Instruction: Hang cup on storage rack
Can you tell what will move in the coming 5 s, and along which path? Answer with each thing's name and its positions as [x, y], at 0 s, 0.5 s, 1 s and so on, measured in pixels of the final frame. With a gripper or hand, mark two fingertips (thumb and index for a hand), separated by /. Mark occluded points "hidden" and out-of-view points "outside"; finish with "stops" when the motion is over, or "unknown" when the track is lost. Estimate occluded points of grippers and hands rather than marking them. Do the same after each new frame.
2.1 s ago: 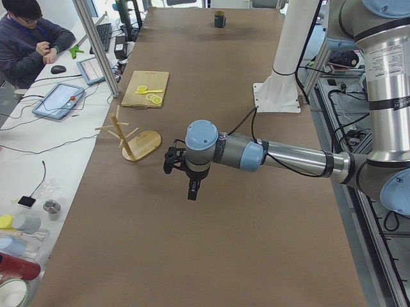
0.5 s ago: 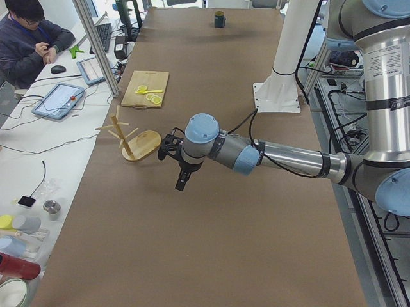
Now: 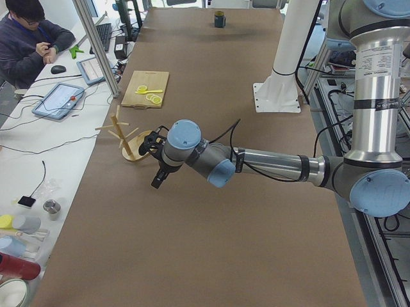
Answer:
dark teal mug with yellow interior: [220, 20] [220, 20] [220, 20] [220, 20] [220, 20] [219, 20] [219, 19] [217, 19] [209, 16] [200, 14] [192, 23]
robot's left gripper: [157, 184]/[170, 165] [155, 175]/[168, 158] [155, 175]/[169, 157] [157, 176]/[171, 159] stops
robot's right gripper: [209, 6]/[208, 0] [219, 9]/[218, 4] [223, 12]/[222, 7] [220, 13]/[219, 8] [218, 14]/[217, 9] [218, 14]/[218, 11] [219, 14]/[219, 13] [216, 13]/[216, 13] [208, 11]/[208, 10] [197, 8]/[197, 8] [190, 18]/[190, 18]

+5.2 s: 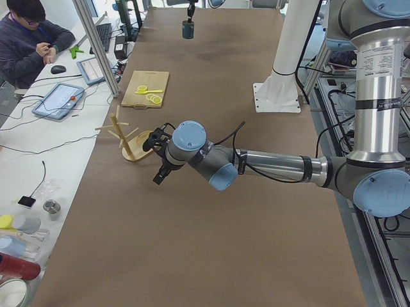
dark teal mug with yellow interior: [188, 29] [190, 47] [192, 65] [193, 82] [194, 87] [194, 91] [195, 95] stops
robot's left gripper: [159, 179]/[172, 161] [159, 178]/[172, 160] [160, 179]/[172, 161] [160, 180]/[172, 161] [160, 180]/[172, 161] [160, 180]/[172, 161] [160, 181]/[172, 162] [158, 177]/[171, 159] [158, 155]/[172, 139] [164, 138]/[177, 124] [169, 121]/[180, 109]
robot's right gripper: [189, 24]/[189, 24] [190, 39]/[190, 39] [196, 57]/[197, 57] [199, 75]/[200, 74] [198, 86]/[198, 86] [200, 89]/[201, 89] [200, 89]/[202, 88] [191, 81]/[200, 78] [183, 59]/[192, 54] [178, 40]/[183, 33] [181, 24]/[183, 17]

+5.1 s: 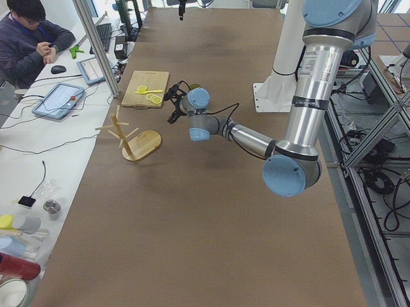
robot's left gripper: [170, 120]/[181, 108] [173, 114]/[183, 103] [177, 110]/[187, 100] [183, 107]/[191, 99] [193, 107]/[200, 100] [194, 108]/[200, 103] [192, 108]/[197, 102] [189, 106]/[195, 101] [188, 105]/[192, 101] [185, 106]/[189, 102] [185, 103]/[189, 99]
robot's right gripper: [181, 22]/[183, 15] [193, 8]/[193, 1] [207, 2]/outside stops

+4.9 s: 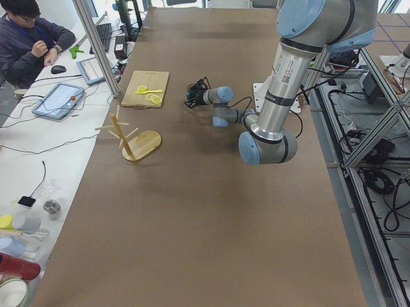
dark teal mug with yellow interior: [194, 94] [194, 93] [194, 87] [193, 79] [186, 76] [178, 73] [171, 73] [162, 76] [144, 80] [133, 86] [123, 91]
hand on the left: [44, 42]/[46, 47] [47, 44]/[48, 48] [48, 44]/[49, 48] [49, 44]/[50, 48] [49, 44]/[50, 48] [49, 44]/[50, 48] [42, 39]/[46, 39] [33, 32]/[41, 28] [49, 44]/[51, 47] stops
robot's left gripper: [185, 104]/[189, 100] [186, 102]/[189, 99] [188, 97]/[189, 96] [189, 89]/[189, 88] [188, 85]/[188, 85] [180, 84]/[180, 84] [178, 83]/[178, 83] [171, 84]/[170, 84] [152, 86]/[151, 85] [139, 88]/[138, 87] [130, 95]/[130, 94]

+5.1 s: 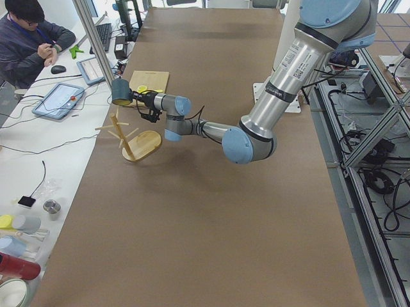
dark teal mug with yellow interior: [122, 92] [119, 96] [117, 99] [116, 103] [117, 106] [117, 109] [115, 111] [114, 112] [112, 114] [114, 114] [116, 114]
robot's left gripper: [130, 95]/[129, 95] [127, 99]/[126, 98] [124, 104]/[124, 104] [124, 107]/[124, 107] [126, 110]/[126, 110] [127, 113]/[126, 112] [127, 114]/[126, 114] [128, 114]/[127, 114] [134, 116]/[123, 112] [139, 116]/[126, 111] [146, 114]/[133, 110]

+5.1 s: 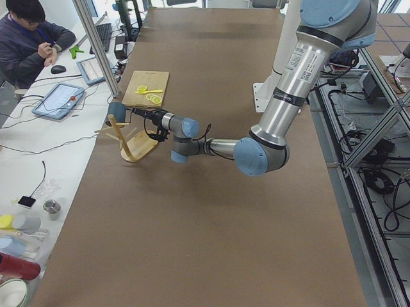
robot's left gripper: [146, 114]/[134, 110] [150, 111]/[137, 106] [164, 105]/[151, 98] [172, 104]/[162, 90] [160, 116]/[157, 96] [149, 144]/[153, 123] [148, 168]/[156, 150] [157, 190]/[167, 173] [169, 208]/[179, 189] [178, 220]/[185, 199] [189, 222]/[194, 199]

